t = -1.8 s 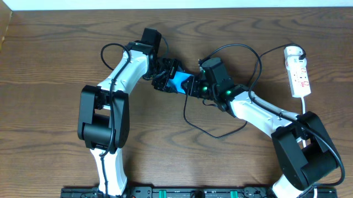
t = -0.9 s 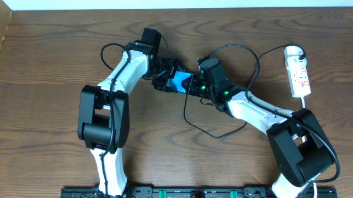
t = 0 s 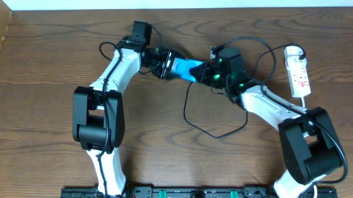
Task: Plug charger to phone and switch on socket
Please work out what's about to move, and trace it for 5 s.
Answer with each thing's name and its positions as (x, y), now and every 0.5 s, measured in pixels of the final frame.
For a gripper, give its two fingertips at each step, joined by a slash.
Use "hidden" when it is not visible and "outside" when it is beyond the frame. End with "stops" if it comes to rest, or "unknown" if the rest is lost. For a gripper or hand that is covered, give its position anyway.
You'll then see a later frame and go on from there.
blue-screen smartphone: (187, 69) (202, 46) (205, 35) (201, 34) (197, 31) (194, 31) (191, 30) (192, 28) (191, 27) (170, 40) (161, 45)
robot's left gripper: (181, 70)/(186, 57) (187, 43)/(190, 34) (187, 42)/(190, 33) (189, 30)/(191, 22) (188, 23)/(190, 13) (189, 19)/(189, 8) (191, 19)/(191, 10) (192, 15)/(192, 15) (191, 15)/(191, 14) (167, 32)/(167, 31) (165, 35)/(165, 34)
robot's right gripper: (192, 69)/(192, 69) (205, 47)/(205, 47) (206, 39)/(206, 40) (200, 39)/(200, 39) (197, 38)/(197, 38) (196, 34)/(196, 34) (190, 37)/(190, 37) (190, 34)/(190, 36) (189, 35)/(191, 45) (214, 40)/(225, 57) (209, 67)/(219, 73)

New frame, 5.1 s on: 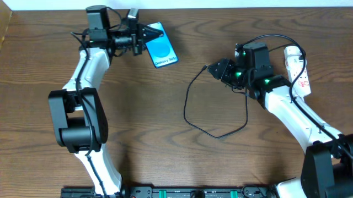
black charging cable: (236, 96) (236, 96) (236, 96) (236, 96) (237, 96) (238, 98) (234, 100) (229, 98) (227, 96) stops
robot's right gripper: (209, 67)/(218, 72) (197, 63)/(204, 68) (196, 69)/(202, 74) (195, 66)/(199, 70) (195, 69)/(195, 69) (198, 75)/(198, 75) (185, 85)/(185, 85) (171, 86)/(171, 86) (171, 79)/(171, 79) stops

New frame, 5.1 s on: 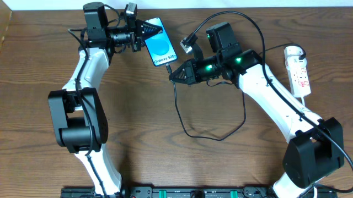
blue-screen smartphone: (159, 42) (160, 42) (159, 40) (158, 40) (158, 40) (157, 40) (156, 39) (155, 39) (155, 41) (158, 42) (179, 62)
black charging cable: (227, 95) (226, 95) (226, 95) (225, 94) (225, 94) (224, 94) (224, 94) (223, 94) (222, 94) (223, 95) (234, 105)
robot's left gripper: (161, 31)/(161, 30) (161, 31)/(161, 30) (161, 29)/(161, 28) (160, 29)/(160, 28) (160, 29)/(160, 29) (159, 29)/(159, 28) (159, 29)/(159, 28) (158, 28)/(158, 28) (160, 30)/(160, 29) (160, 30)/(160, 30) (186, 53)/(186, 53)
robot's right gripper: (171, 79)/(171, 79) (170, 78)/(170, 78) (170, 77)/(170, 77) (169, 77)/(169, 77) (168, 78)/(168, 78) (166, 75)/(166, 75) (166, 74)/(166, 74) (164, 72)/(164, 72) (164, 72)/(167, 73) (187, 59)/(191, 61) (218, 62)/(224, 63)

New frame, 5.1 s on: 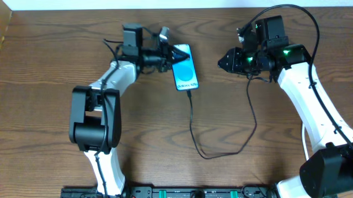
blue-screen smartphone: (184, 67) (184, 86) (186, 95) (187, 96) (185, 95) (184, 94) (182, 93) stops
black charging cable: (236, 108) (238, 115) stops
robot's left gripper: (189, 59)/(189, 58) (183, 81)/(184, 80) (189, 87)/(190, 87) (190, 88)/(194, 87) (187, 88)/(194, 85) (179, 86)/(189, 82) (175, 86)/(188, 81) (174, 86)/(188, 81) (155, 89)/(170, 83) (119, 57)/(136, 49) (107, 54)/(130, 43)
robot's right gripper: (220, 64)/(227, 65) (224, 69)/(232, 70) (222, 71)/(230, 72) (220, 73)/(229, 74) (221, 75)/(230, 75) (221, 76)/(231, 76) stops

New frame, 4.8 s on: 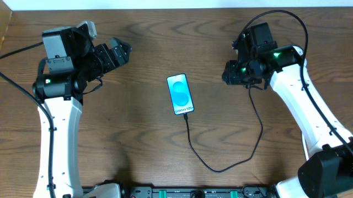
robot's right gripper: (223, 76)/(233, 77) (223, 76)/(232, 76) (223, 76)/(232, 76) (225, 76)/(233, 77) (261, 64)/(261, 64) (296, 51)/(296, 51) (312, 49)/(312, 49) (314, 55)/(314, 55) (312, 58)/(312, 58) (312, 60)/(312, 60) (312, 61)/(312, 61)

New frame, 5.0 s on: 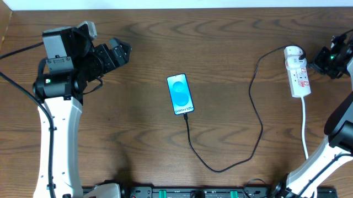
robot's right gripper: (312, 61)/(312, 61) (311, 62)/(311, 62) (309, 63)/(309, 63) (307, 64)/(307, 64) (306, 65)/(306, 65) (306, 66)/(306, 66) (304, 67)/(304, 67) (305, 66)/(305, 66) (306, 65)/(306, 65) (305, 66)/(305, 66) (303, 68)/(303, 68)

